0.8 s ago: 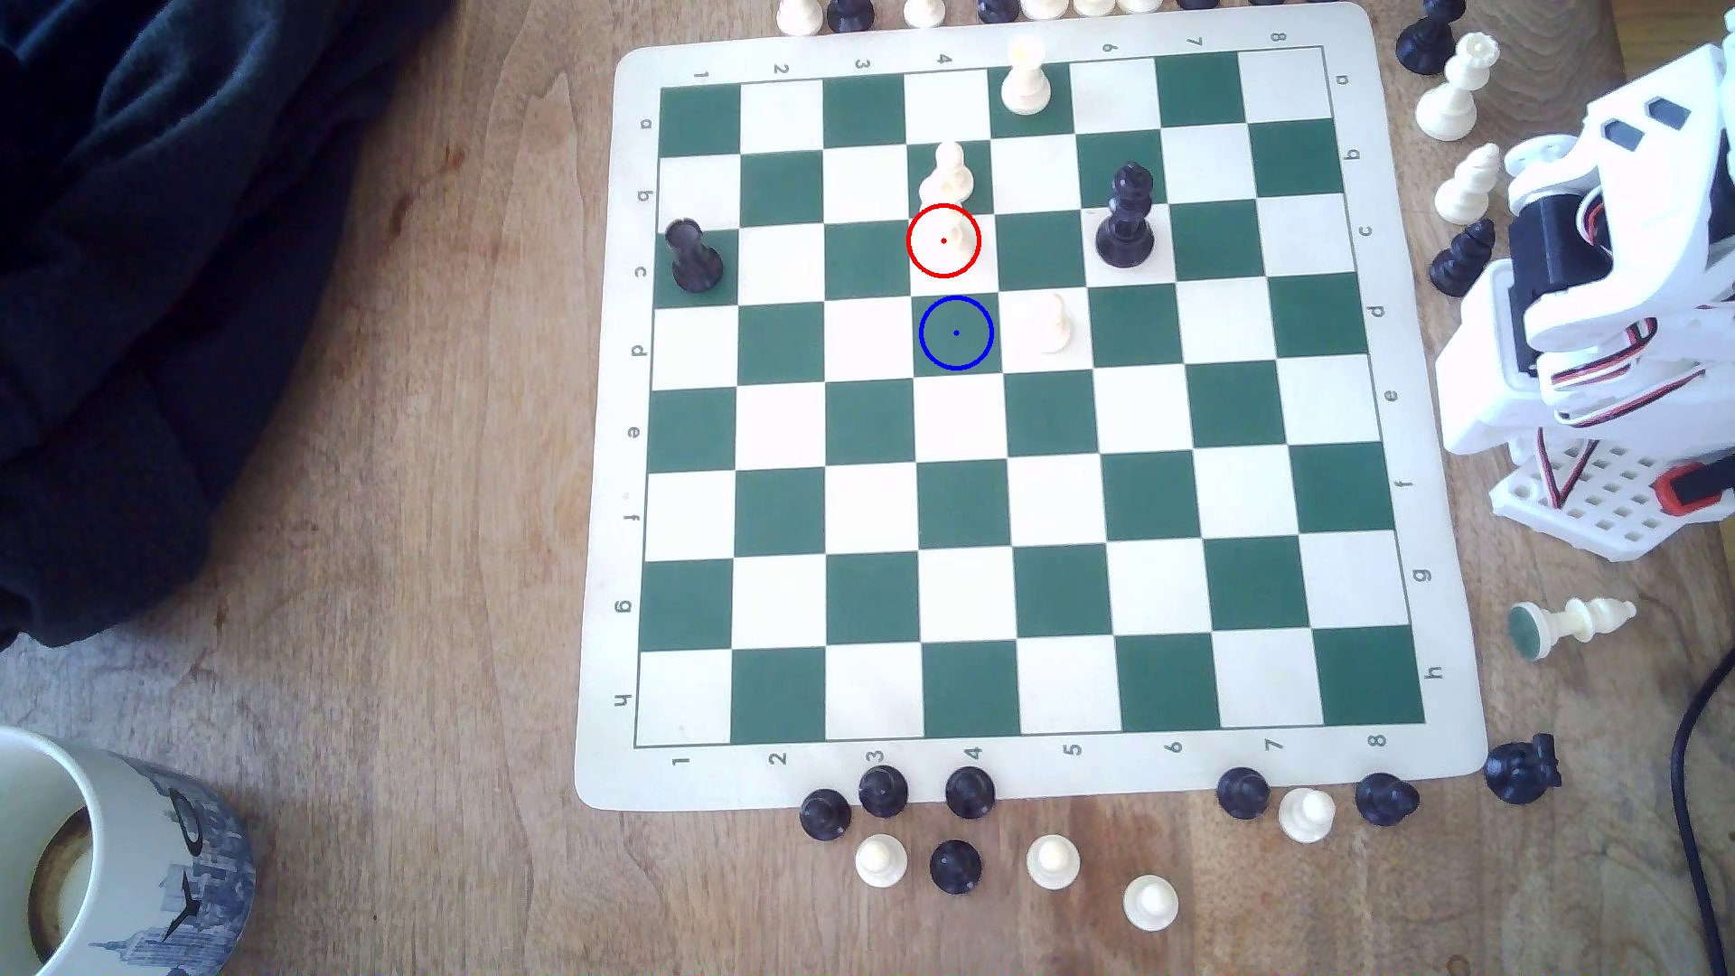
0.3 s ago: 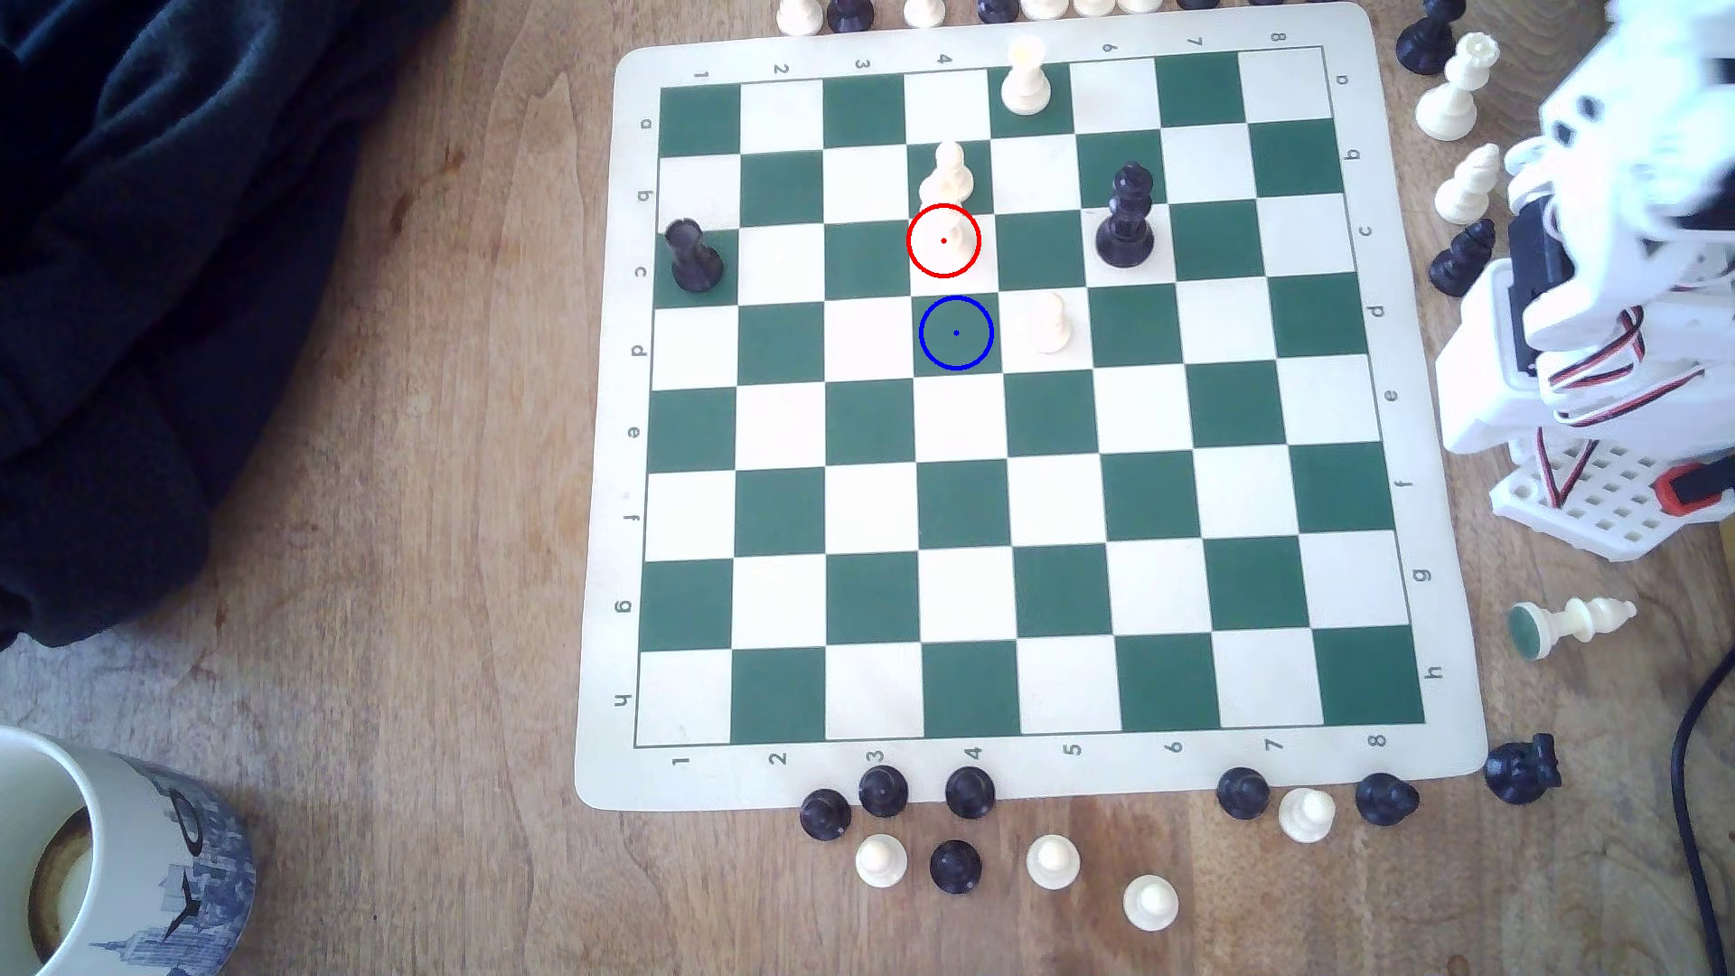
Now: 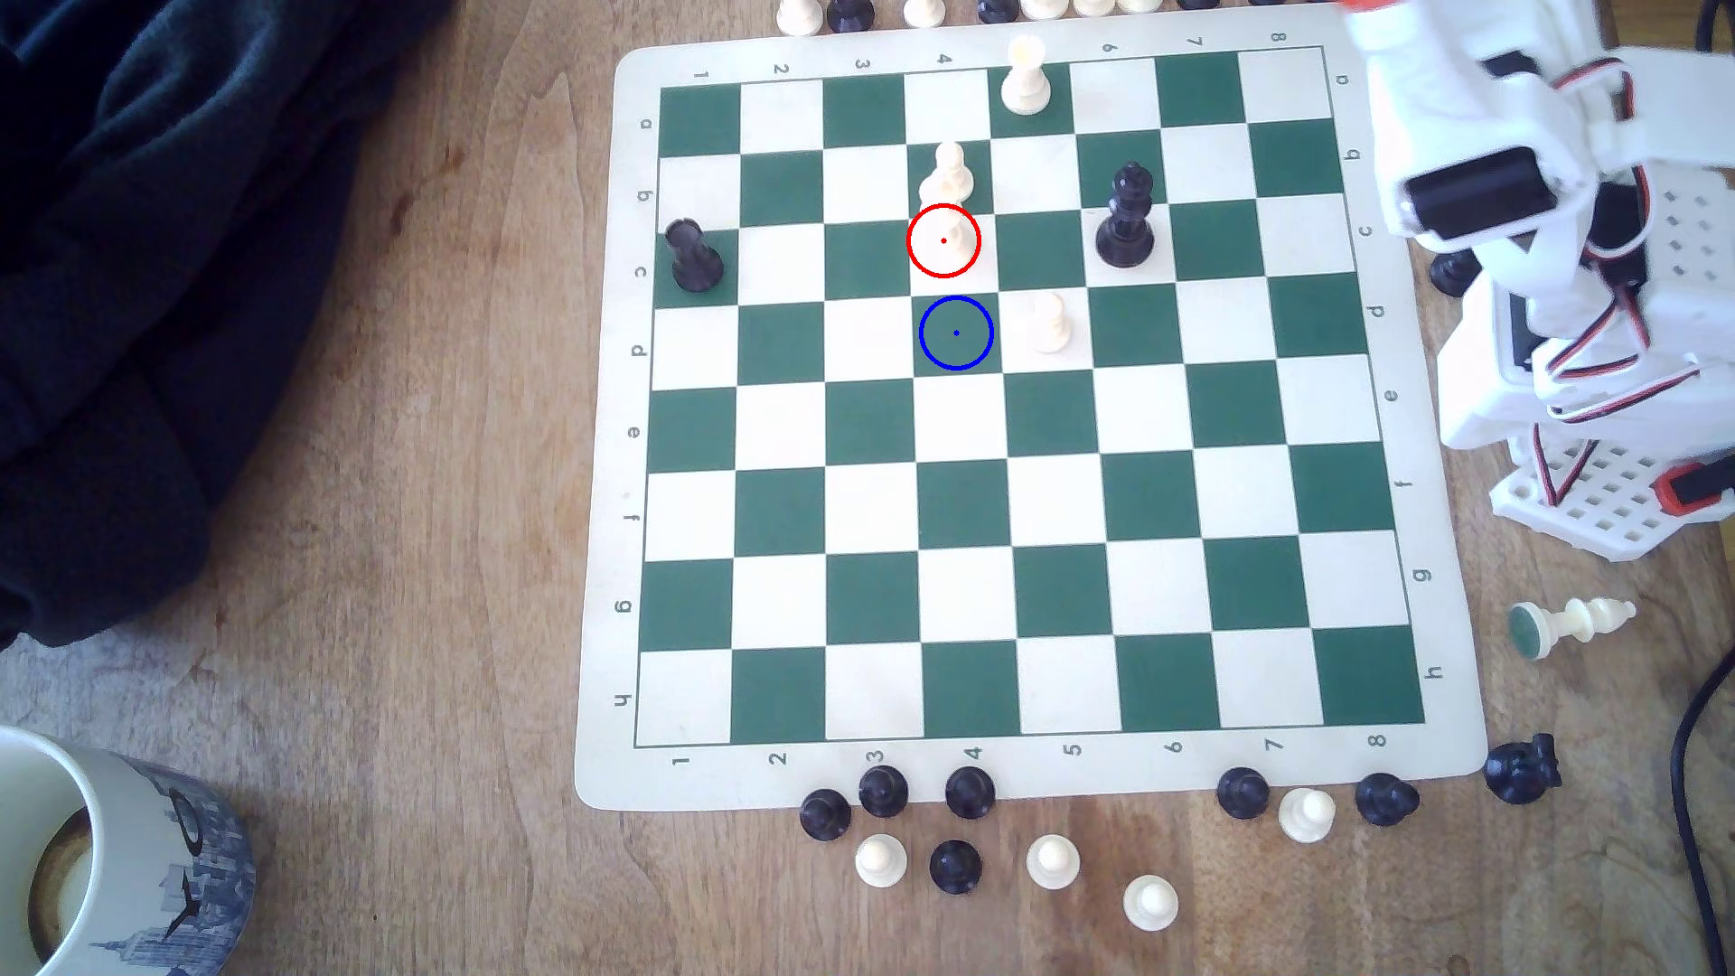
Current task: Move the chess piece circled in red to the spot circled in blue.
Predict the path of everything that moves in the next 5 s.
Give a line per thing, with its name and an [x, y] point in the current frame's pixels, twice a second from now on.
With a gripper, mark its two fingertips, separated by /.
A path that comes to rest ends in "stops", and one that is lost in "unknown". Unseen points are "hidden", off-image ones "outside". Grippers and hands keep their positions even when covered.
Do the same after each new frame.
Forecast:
gripper: outside [1063, 46]/[1063, 46] [1090, 109]/[1088, 113] [991, 114]/[976, 137] [922, 146]/[900, 178] [922, 156]/[896, 190] [906, 168]/[880, 202] [904, 177]/[879, 211] [909, 185]/[884, 219] [905, 192]/[885, 221] [906, 191]/[894, 208]

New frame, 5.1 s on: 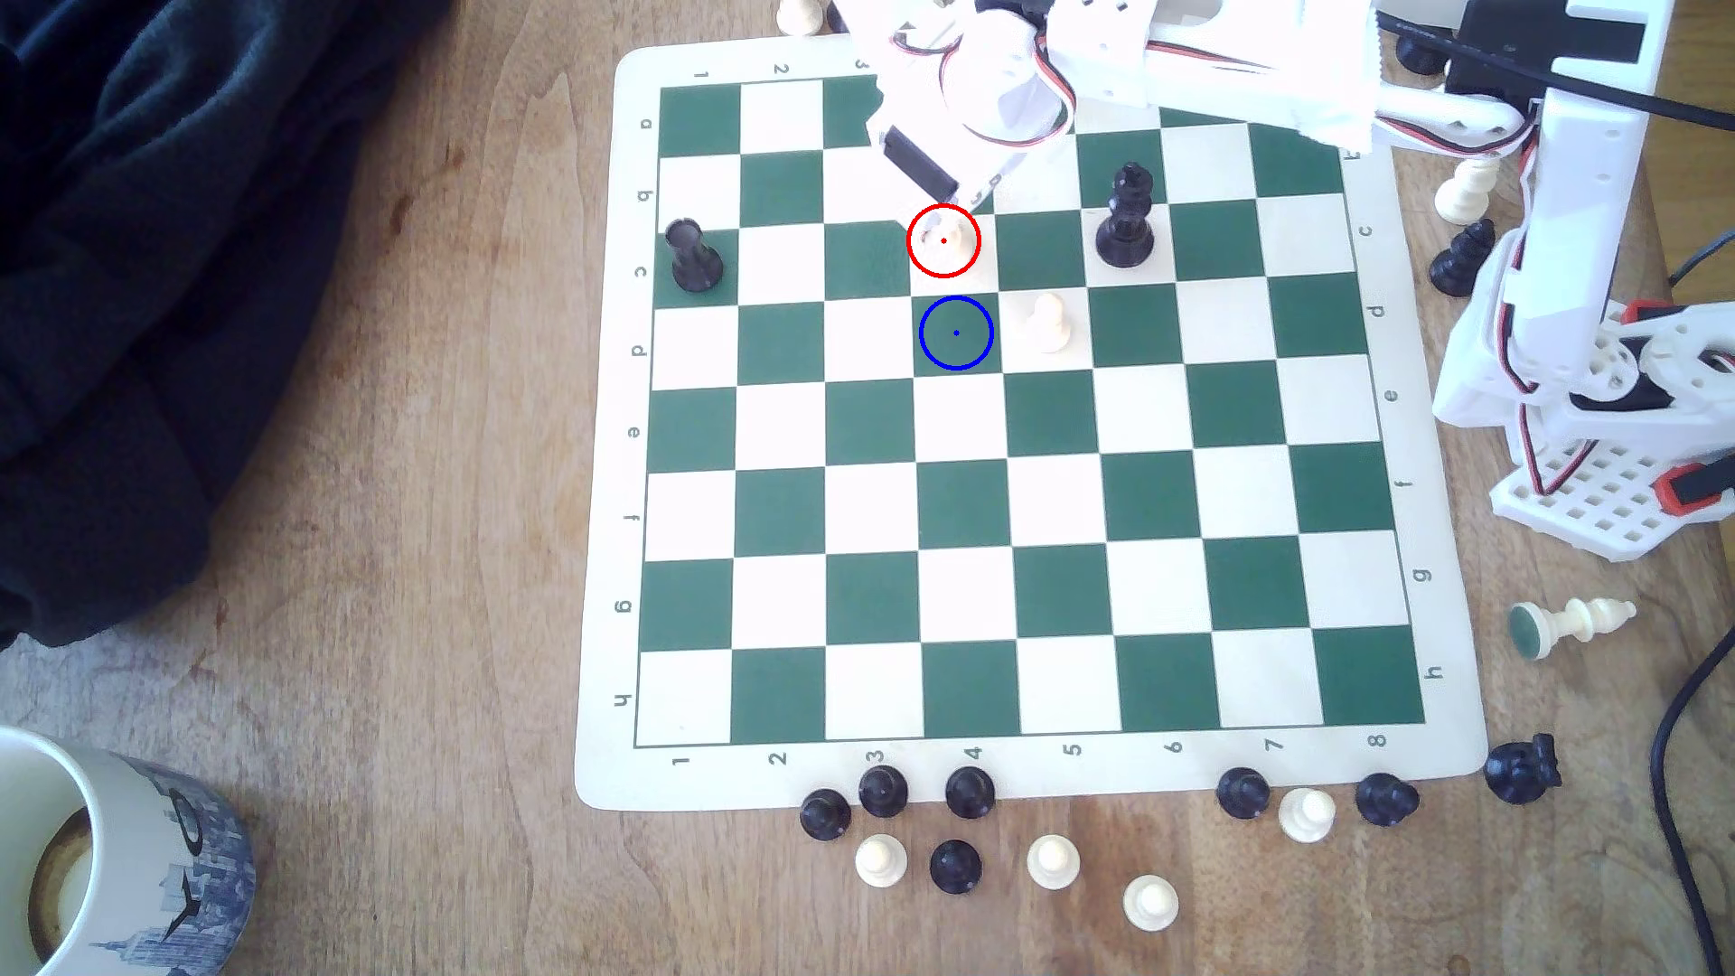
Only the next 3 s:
white chess piece: [946, 225] [949, 206] [965, 306] stops
gripper: [913, 194]/[901, 212] [917, 178]/[906, 197] [935, 274]/[926, 294] [913, 278]/[904, 297] stops

